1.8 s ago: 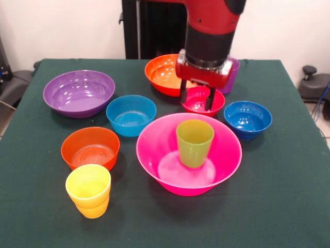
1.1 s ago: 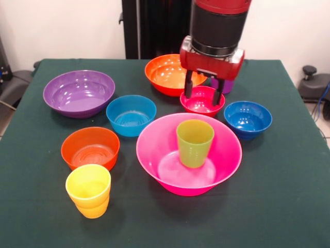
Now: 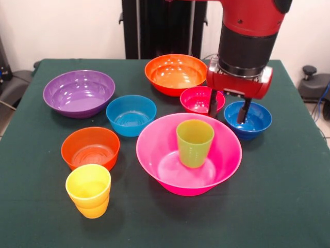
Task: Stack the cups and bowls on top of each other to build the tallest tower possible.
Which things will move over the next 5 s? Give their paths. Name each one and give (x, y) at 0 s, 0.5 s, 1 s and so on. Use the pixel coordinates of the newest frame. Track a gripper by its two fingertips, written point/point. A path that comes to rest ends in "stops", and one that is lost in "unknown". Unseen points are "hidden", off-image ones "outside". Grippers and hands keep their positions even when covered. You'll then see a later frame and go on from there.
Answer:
green cup: (195, 143) (195, 143) (195, 143) (195, 143) (195, 144) (193, 148) (189, 151) (192, 153) stops
gripper: (237, 121)/(216, 116) (232, 135)/(211, 129) (227, 144)/(206, 138) (225, 146)/(205, 141) (219, 151)/(199, 145) (212, 160)/(192, 154) (212, 165)/(192, 158) stops

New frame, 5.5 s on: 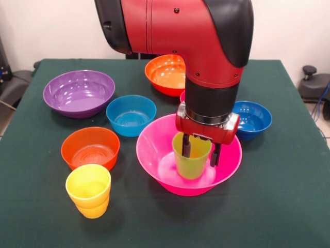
gripper: (210, 165)/(190, 159) (206, 163)/(185, 157) (211, 143)/(190, 137) (212, 129)/(190, 123) (190, 103)/(168, 97) (149, 85)/(128, 77) (142, 89)/(121, 80) (152, 106)/(130, 99) (153, 121)/(133, 114) (156, 141)/(135, 135) (159, 151)/(138, 145)

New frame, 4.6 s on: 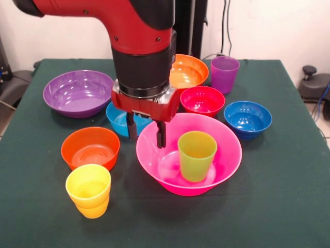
gripper: (158, 145)/(137, 139) (159, 152)/(139, 147) (156, 138)/(134, 134) (133, 79)/(109, 73) (83, 93)/(57, 88) (79, 122)/(54, 119) (112, 137)/(87, 135) (119, 145)/(95, 144) (123, 151)/(100, 149) (130, 157)/(108, 156) (127, 161)/(105, 160)

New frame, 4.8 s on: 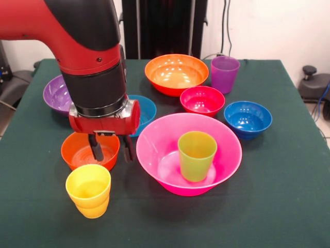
gripper: (128, 161)/(106, 159) (118, 155)/(96, 154) (109, 142)/(86, 140) (107, 111)/(87, 110) (99, 87)/(81, 85) (92, 88)/(74, 87) (83, 86)/(66, 84) (66, 86)/(50, 84) (72, 95)/(56, 93) (81, 105)/(66, 104) (79, 104)/(63, 103)

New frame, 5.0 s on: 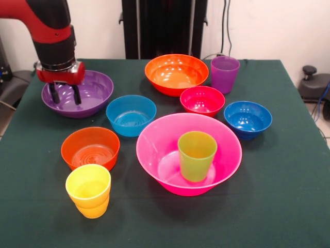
purple bowl: (77, 94) (77, 94) (76, 94) (76, 94) (76, 94) (76, 93) (76, 93) (79, 93) (79, 93) (84, 95) (86, 96)
gripper: (79, 104)/(63, 103) (76, 104)/(61, 103) (76, 102)/(60, 101) (69, 94)/(53, 93) (65, 99)/(49, 98) (57, 106)/(41, 105) (63, 113)/(47, 113) (71, 116)/(56, 116) (71, 116)/(56, 116) (68, 114)/(62, 114) (68, 114)/(62, 114)

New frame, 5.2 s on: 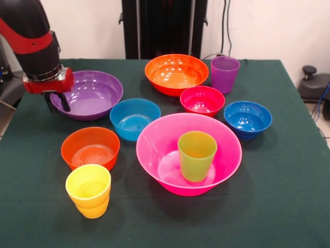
purple bowl: (87, 96) (87, 89) (88, 70) (97, 47) (114, 34) (147, 36) (175, 45) (181, 75) (199, 96) (221, 107) (220, 121)
gripper: (68, 113)/(62, 113) (60, 92)/(60, 92) (58, 75)/(58, 75) (65, 44)/(65, 44) (77, 28)/(77, 28) (109, 38)/(109, 38) (142, 48)/(142, 48) (145, 76)/(145, 76) (159, 99)/(159, 99) (184, 113)/(184, 113) (186, 126)/(186, 126)

